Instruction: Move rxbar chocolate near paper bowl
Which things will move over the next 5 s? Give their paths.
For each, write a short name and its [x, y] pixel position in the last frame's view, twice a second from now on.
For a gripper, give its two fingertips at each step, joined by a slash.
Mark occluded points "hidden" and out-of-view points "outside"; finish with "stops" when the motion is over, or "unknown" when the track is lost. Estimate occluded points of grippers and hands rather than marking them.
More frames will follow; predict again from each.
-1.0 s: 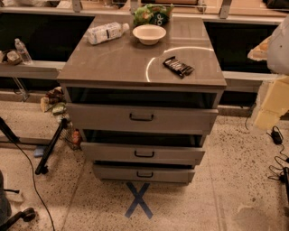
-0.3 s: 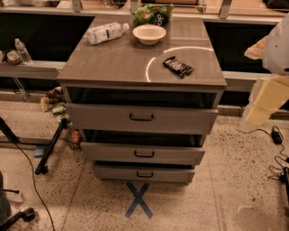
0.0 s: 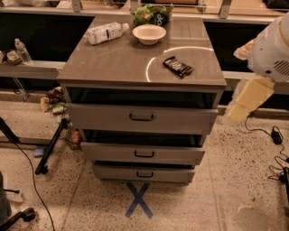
robot gripper with yellow fingers: [227, 121]/[235, 55] [205, 117]/[220, 53] [202, 115]/[219, 51] [200, 106]/[225, 50] [203, 90]/[236, 48] [197, 83]/[230, 51] [192, 79]/[225, 53] [187, 77]/[221, 54] [182, 74]/[216, 55] [170, 73]/[204, 56] [160, 74]/[191, 59]

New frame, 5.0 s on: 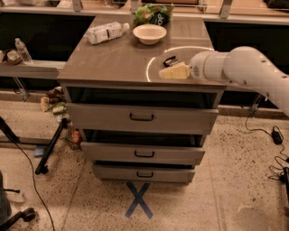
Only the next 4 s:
dark chocolate rxbar: [178, 67] [178, 67] [176, 66] [170, 61] [168, 50] [163, 50] [158, 51] [156, 50] [156, 51]
robot gripper with yellow fingers: [160, 74]/[191, 59] [161, 73]/[188, 60] [160, 71]/[184, 60] [162, 63]/[175, 57] [161, 52]/[173, 46] [155, 51]/[167, 45] [151, 51]/[163, 46] [145, 51]/[161, 44] [135, 55]/[163, 42]

